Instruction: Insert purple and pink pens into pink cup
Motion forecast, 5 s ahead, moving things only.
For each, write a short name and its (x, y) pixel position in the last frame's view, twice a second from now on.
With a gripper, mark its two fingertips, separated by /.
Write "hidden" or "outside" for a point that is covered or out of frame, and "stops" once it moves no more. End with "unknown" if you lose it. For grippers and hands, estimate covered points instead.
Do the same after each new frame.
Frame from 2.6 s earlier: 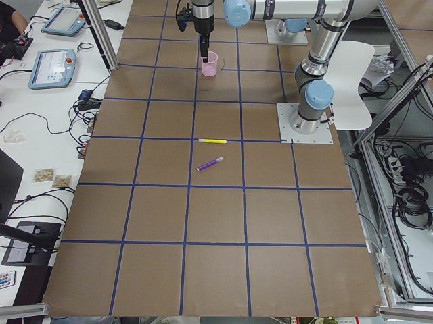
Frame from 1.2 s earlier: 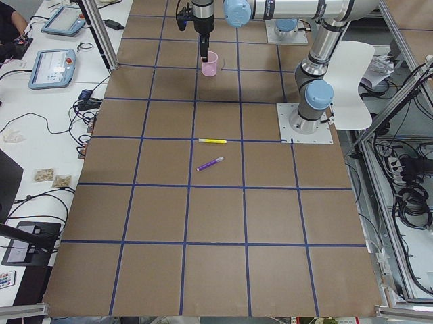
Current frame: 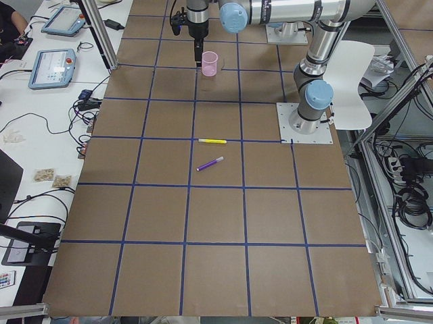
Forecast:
purple pen: (210, 164) (210, 164) (210, 164) (210, 164) (210, 164) (210, 164) (209, 163) (208, 163) (203, 156) (190, 140) (182, 127)
pink pen: hidden hidden hidden hidden hidden (196, 0) (197, 8) (199, 23) (203, 36) (209, 46) (212, 51)
robot's left gripper: (200, 66)/(201, 53) (198, 89)/(195, 74) (202, 137)/(193, 121) (203, 162)/(192, 147) (203, 171)/(192, 157) (204, 173)/(194, 160) (204, 173)/(197, 163) (202, 170)/(199, 166) (196, 168)/(194, 165) (177, 148)/(176, 145) (172, 131)/(171, 128)
robot's right gripper: outside (212, 3)/outside (213, 4)/(214, 1) (213, 2)/(214, 0) outside (204, 3)/(204, 2) (201, 11)/(202, 10) (206, 30)/(208, 29) (211, 41)/(214, 41) (216, 47)/(219, 47) (219, 51)/(223, 51)

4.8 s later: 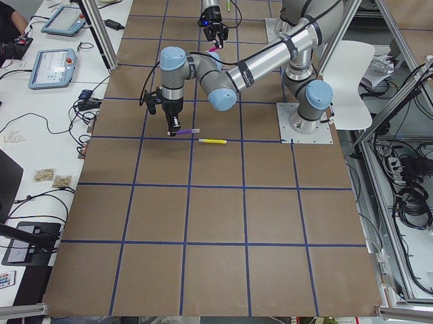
purple pen: (183, 132) (181, 122) (180, 106) (182, 88) (185, 69) (189, 50) (195, 49) (201, 51) (206, 54) (208, 60) (208, 64)
pink pen: (212, 51) hidden hidden hidden hidden (210, 65) stops
robot's left gripper: (173, 137)/(172, 134) (171, 125)/(170, 123) (169, 107)/(167, 104) (169, 96)/(168, 93) (170, 70)/(169, 67) (180, 49)/(178, 47) (190, 44)/(188, 42) (196, 48)/(194, 46) (200, 53)/(198, 51) (201, 54)/(198, 49) (196, 46)/(193, 37)
robot's right gripper: (218, 50)/(222, 50) (218, 51)/(222, 51) (215, 54)/(221, 54) (206, 49)/(218, 49) (199, 35)/(208, 33) (199, 17)/(205, 10) (200, 5)/outside outside outside stops

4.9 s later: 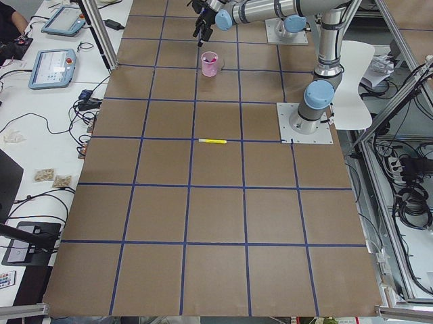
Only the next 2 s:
robot's left gripper: (199, 47)/(194, 38) (192, 49)/(190, 40) (193, 63)/(191, 52) (202, 66)/(203, 53) (210, 62)/(211, 49)

